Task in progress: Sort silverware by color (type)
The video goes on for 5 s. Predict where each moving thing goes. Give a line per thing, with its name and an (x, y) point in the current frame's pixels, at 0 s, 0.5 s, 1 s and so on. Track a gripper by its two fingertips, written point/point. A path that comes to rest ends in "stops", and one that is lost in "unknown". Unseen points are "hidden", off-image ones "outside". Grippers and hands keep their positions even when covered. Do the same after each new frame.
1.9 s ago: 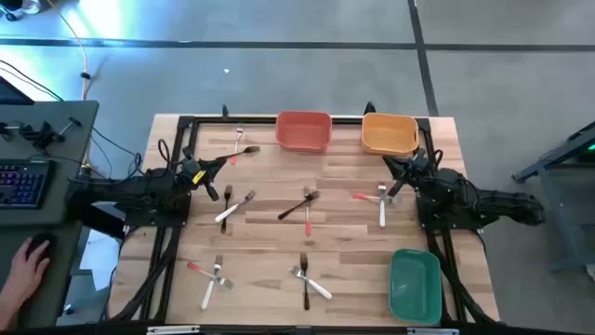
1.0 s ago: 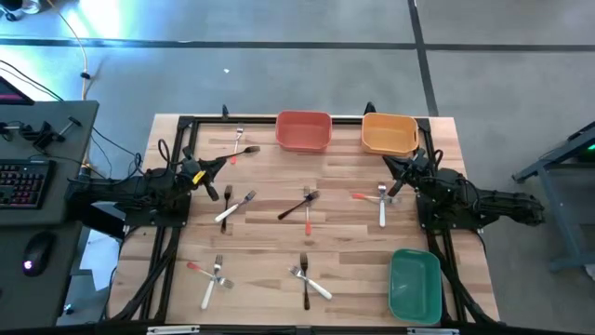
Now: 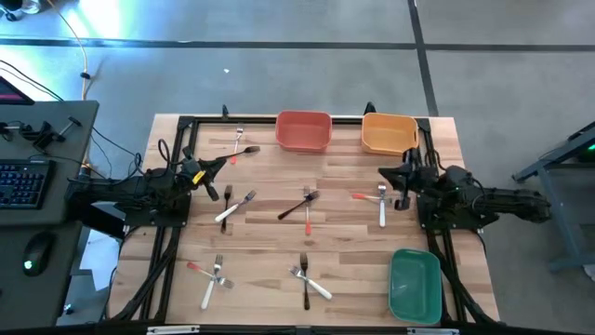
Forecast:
robot's right gripper: (378, 170)/(378, 170) (360, 173)/(361, 170) (365, 190)/(367, 186) (367, 197)/(369, 191) (373, 199)/(375, 193) (370, 195)/(372, 190) (328, 197)/(328, 190) (308, 205)/(308, 197) (301, 208)/(300, 201) stops

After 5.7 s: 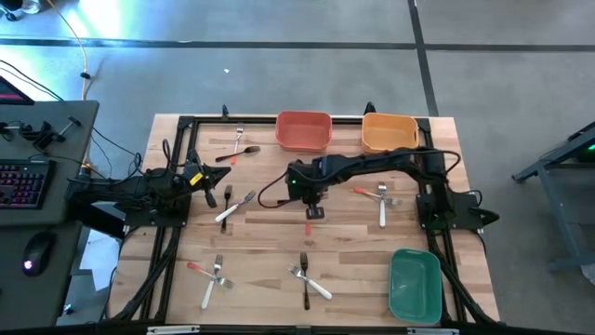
black fork: (299, 196) (332, 173) (364, 149) (384, 136) (384, 139) (384, 140) (384, 140) (385, 140) hidden hidden hidden
robot's left gripper: (231, 168)/(231, 169) (231, 168)/(231, 169) (230, 168)/(231, 168) (231, 168)/(231, 169) (231, 168)/(231, 169) (231, 168)/(231, 169) (231, 168)/(231, 169) (232, 170)/(233, 170) (244, 178)/(244, 178) (244, 189)/(245, 193) (236, 196)/(238, 204)
robot's right gripper: (304, 200)/(304, 200) (334, 169)/(334, 169) (380, 141)/(380, 141) (390, 135)/(390, 135) (385, 140)/(385, 140) (385, 142)/(385, 142) (385, 142)/(386, 140) (396, 134)/(396, 134) (377, 126)/(377, 126) (345, 134)/(345, 134) (329, 144)/(329, 144)

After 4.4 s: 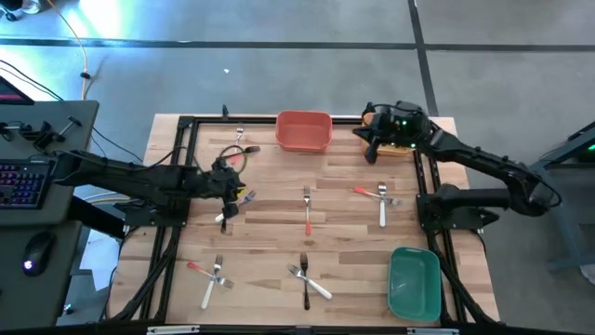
white-handled fork: (235, 207) (235, 207) (235, 206) (237, 199) (247, 178) (247, 178) (247, 180) (246, 179) (251, 176) (261, 170) hidden
robot's left gripper: (245, 186)/(246, 190) (237, 197)/(239, 204) (236, 197)/(238, 204) (238, 197)/(238, 198) (260, 163)/(260, 163) (252, 177)/(250, 182) (252, 179)/(249, 184) (251, 182)/(250, 185) (256, 178)/(256, 178) (267, 169)/(267, 169) (276, 162)/(276, 162)
robot's right gripper: (351, 132)/(351, 132) (331, 143)/(331, 143) stops

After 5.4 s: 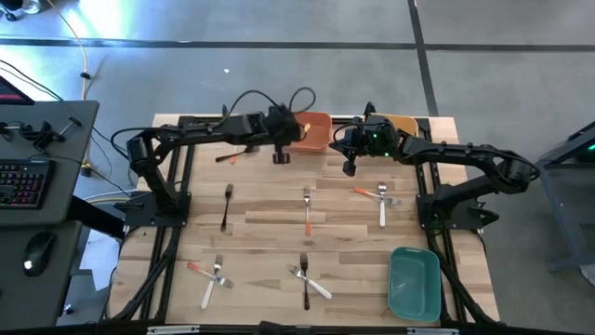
robot's left gripper: (291, 132)/(291, 132) (302, 126)/(302, 126) (304, 128)/(304, 128) (302, 131)/(302, 131) (303, 127)/(303, 127) (300, 126)/(300, 126) (276, 150)/(276, 150) (261, 174)/(261, 174) stops
robot's right gripper: (329, 146)/(329, 146) (329, 146)/(329, 146) (330, 147)/(330, 147) (330, 147)/(330, 147) (330, 147)/(330, 147) (324, 146)/(324, 146) (311, 158)/(311, 158) (336, 177)/(336, 177) (370, 192)/(372, 186) (372, 198)/(374, 192) (375, 199)/(376, 198)

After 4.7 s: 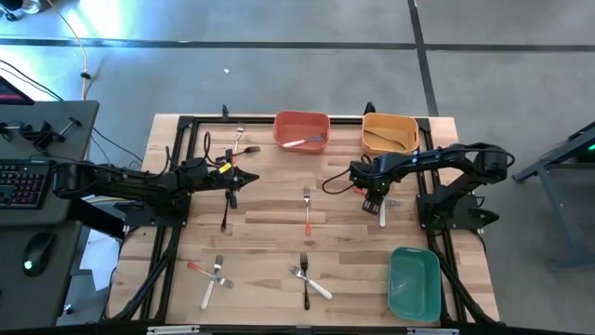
red-handled fork: (377, 197) (378, 202) (379, 215) (399, 256) (411, 279) (412, 281) (407, 280) (402, 281) stops
robot's right gripper: (373, 199)/(375, 194) (376, 202)/(376, 202) (381, 218)/(381, 218) (405, 262)/(405, 262) (414, 279)/(414, 279) (408, 277)/(408, 277) (400, 276)/(400, 276) (408, 283)/(410, 280) (379, 250)/(379, 250) (337, 223)/(337, 223) (315, 207)/(315, 207)

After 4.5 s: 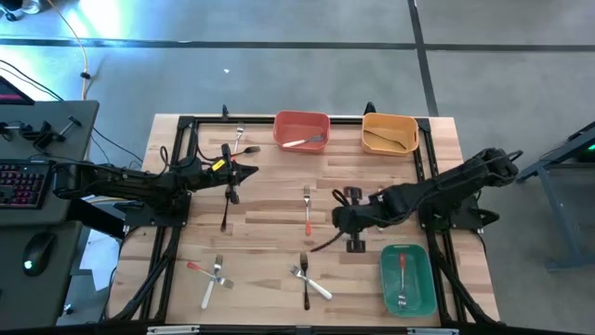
black fork: (238, 154) (238, 154) (238, 154) hidden hidden (238, 154) (238, 153) (238, 152) (240, 149) (250, 141) (261, 133)
robot's left gripper: (259, 169)/(259, 169) (259, 169)/(259, 169) (261, 159)/(261, 159) (249, 154)/(249, 154) (246, 157)/(247, 161) (241, 151)/(243, 158) (245, 148)/(247, 155) (247, 154)/(247, 154) (248, 145)/(248, 145) (263, 136)/(263, 136) (278, 130)/(278, 130)
robot's right gripper: (337, 223)/(337, 223) (315, 207)/(315, 207) (307, 185)/(307, 185) (309, 175)/(309, 175) (315, 173)/(315, 173) (325, 173)/(325, 173) (325, 174)/(325, 174) stops

